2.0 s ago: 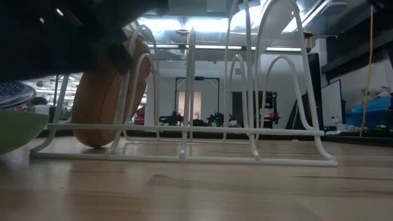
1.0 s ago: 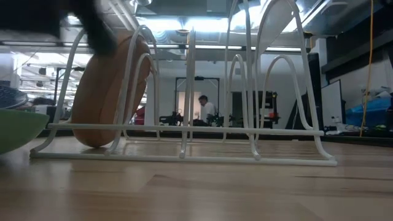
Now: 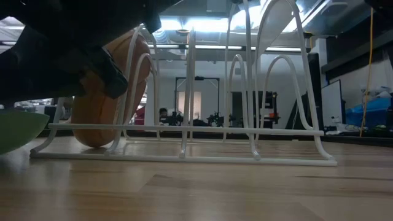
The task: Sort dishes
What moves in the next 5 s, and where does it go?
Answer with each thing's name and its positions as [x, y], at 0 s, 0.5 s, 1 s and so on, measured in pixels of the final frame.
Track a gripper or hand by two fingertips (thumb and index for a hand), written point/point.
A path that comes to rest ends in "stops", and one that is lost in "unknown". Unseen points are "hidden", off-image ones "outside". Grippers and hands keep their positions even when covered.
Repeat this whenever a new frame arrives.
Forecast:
black robot gripper: [0, 102]/[0, 68] [0, 107]/[0, 80] [0, 108]/[0, 81] [0, 109]/[0, 82] [0, 109]/[0, 83] stops

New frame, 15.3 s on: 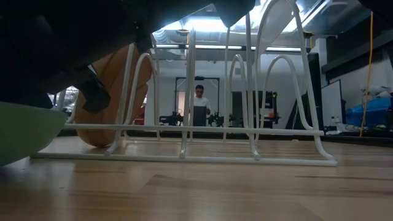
blue patterned plate with white underside: hidden hidden hidden hidden [10, 88] [12, 71] [13, 57] [15, 48] [16, 47] [16, 46] [15, 42]
human hand on the left: outside outside outside outside [88, 55]/[91, 51] outside outside [45, 84]/[48, 88] [40, 84]/[38, 90] [35, 86]/[33, 93] [29, 87]/[28, 94]
human hand on the right: outside outside outside outside outside outside outside outside [156, 75]/[161, 78] [154, 87]/[160, 90] [150, 103]/[156, 106]

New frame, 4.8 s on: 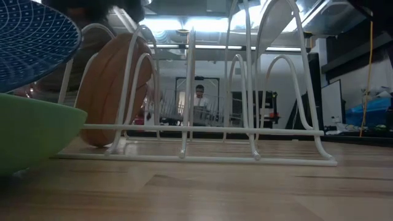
blue patterned plate with white underside: [15, 45] [15, 37] [11, 39] [6, 15] [1, 5] [1, 7] [1, 7] [0, 3] [0, 0] hidden hidden
human hand on the right: [152, 98]/[158, 101] [146, 109]/[152, 112] outside outside outside outside outside outside outside outside outside

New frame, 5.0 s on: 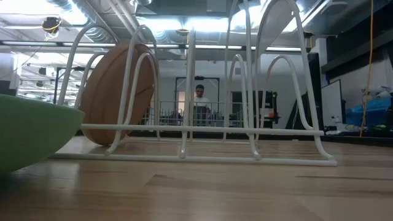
blue patterned plate with white underside: hidden [163, 0] [144, 9] [150, 28] [156, 47] [161, 60] [166, 66] [170, 71] [164, 74] stops
white arched plate rack: [189, 96] [189, 96] [181, 95] [185, 95] [190, 95] [193, 95] [195, 95] stops
wire dish basket: [196, 117] [196, 117] [196, 117] [196, 117] [196, 117] [196, 117] [196, 117] [196, 117] [196, 117] [198, 115] [204, 109]
black robot gripper: outside outside outside outside outside [136, 22]/[156, 15] [129, 22]/[163, 15] [122, 22]/[171, 15] [115, 16]/[173, 12] outside outside

